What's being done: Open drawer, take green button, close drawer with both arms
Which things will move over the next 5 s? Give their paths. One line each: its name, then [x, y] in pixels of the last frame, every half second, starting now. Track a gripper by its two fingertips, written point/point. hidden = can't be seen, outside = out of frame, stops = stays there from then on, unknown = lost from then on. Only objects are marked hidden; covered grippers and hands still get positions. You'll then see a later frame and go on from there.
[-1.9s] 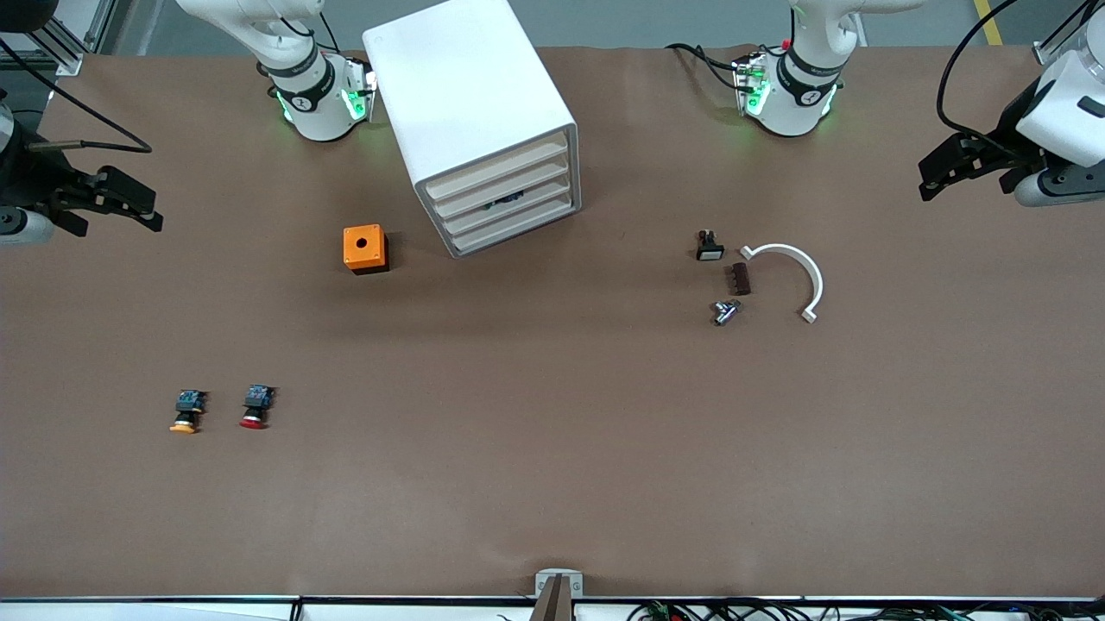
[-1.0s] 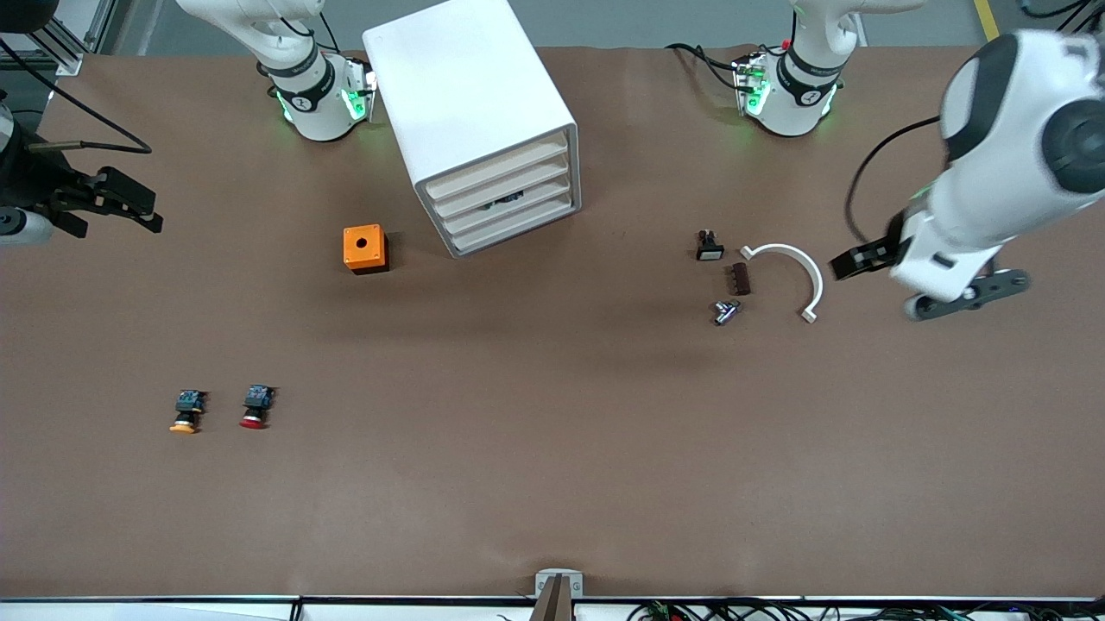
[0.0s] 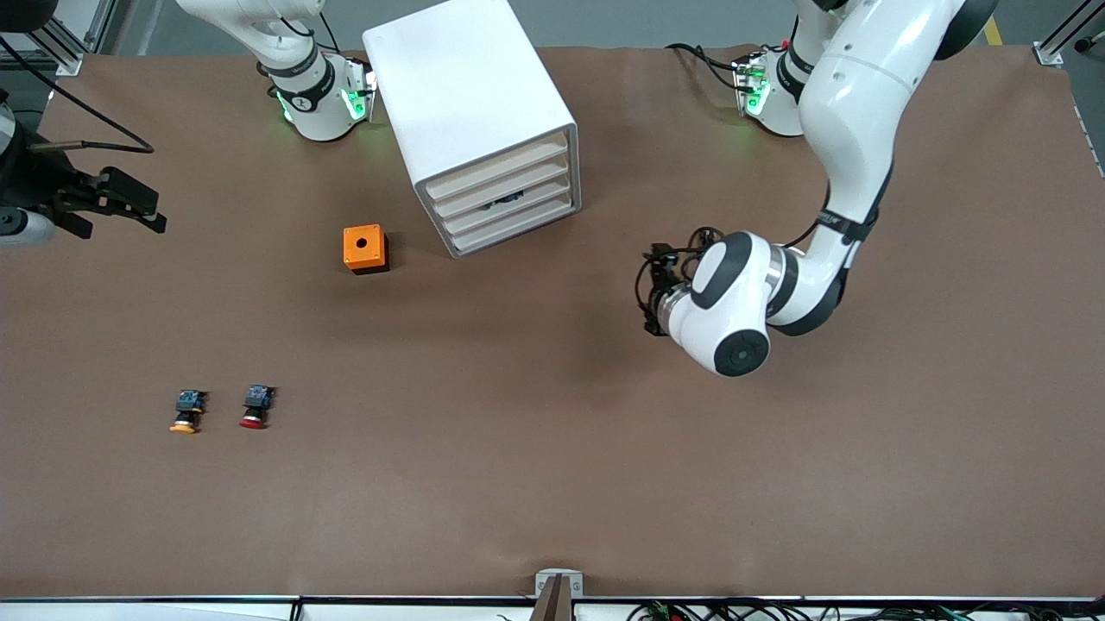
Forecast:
green push button: [502, 200] [502, 200] [502, 200] [502, 200] [510, 214] [524, 242] [532, 256] [539, 271] stops
white drawer: [489, 167] [489, 167] [489, 167] [489, 167] [495, 181] [509, 207] [516, 222] [524, 236] stops
robot's left gripper: [644, 304]/[649, 257] [591, 268]/[584, 236] [548, 230]/[541, 207] [532, 202]/[528, 187] [535, 210]/[534, 205] [563, 263]/[562, 258] [573, 284]/[572, 275] [608, 322]/[603, 290] [671, 353]/[664, 313] [685, 358]/[693, 311] [658, 350]/[688, 311]
robot's right gripper: [94, 232]/[162, 227] [92, 231]/[159, 226] [73, 229]/[140, 227] [105, 263]/[167, 261] [119, 284]/[177, 286] [184, 265]/[231, 293] [334, 239]/[372, 280] [455, 226]/[483, 268] [508, 240]/[531, 280] [530, 245]/[551, 283] [534, 250]/[552, 284]

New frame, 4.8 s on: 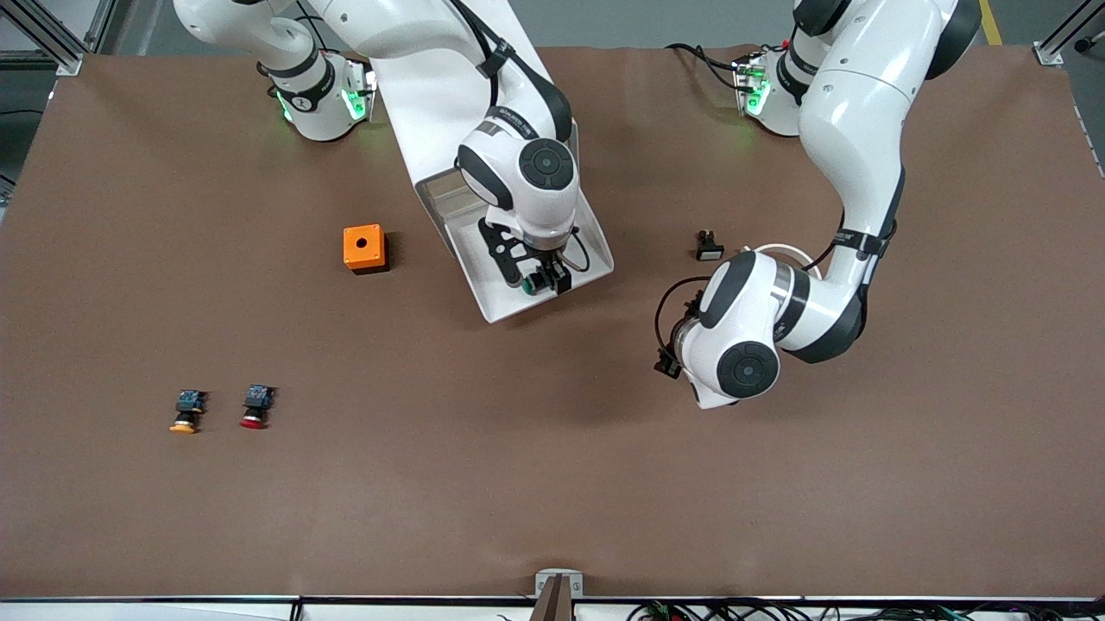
green push button: [542, 276] [542, 276] [517, 301] [430, 343] [343, 385] [325, 398] stops
white drawer: [527, 242] [527, 242] [527, 242] [509, 208] [492, 174] stops
robot's left gripper: [663, 350]/[687, 308] [612, 345]/[645, 311] [569, 313]/[603, 284] [542, 270]/[577, 245] [522, 231]/[556, 207] [522, 229]/[555, 204] [589, 322]/[619, 287] [701, 376]/[734, 335] [843, 352]/[889, 316] [925, 278]/[994, 252] [948, 217]/[1023, 200]
robot's right gripper: [533, 247]/[554, 285] [539, 261]/[548, 278] [519, 283]/[532, 299] [381, 338]/[401, 350] [325, 376]/[345, 383] [307, 388]/[326, 393] [302, 391]/[334, 397] [247, 377]/[298, 381] [128, 313]/[191, 314] [72, 279]/[142, 279] [49, 278]/[118, 280]

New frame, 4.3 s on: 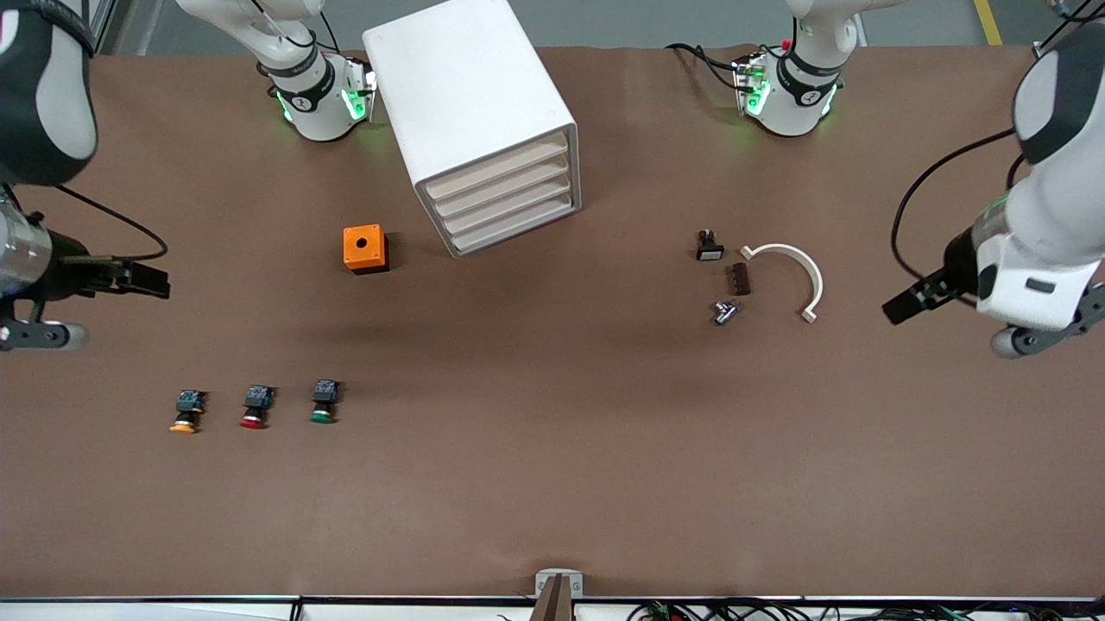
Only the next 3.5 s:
robot's left gripper: [891, 317]/[949, 286] [938, 239]/[1012, 219] [941, 203]/[1015, 188] [923, 199]/[996, 187] stops
robot's right gripper: [97, 290]/[165, 291] [48, 277]/[118, 279] [49, 278]/[119, 279] [54, 250]/[124, 249] [54, 242]/[124, 239] [64, 242]/[135, 237] [61, 232]/[132, 227] [62, 222]/[133, 216]

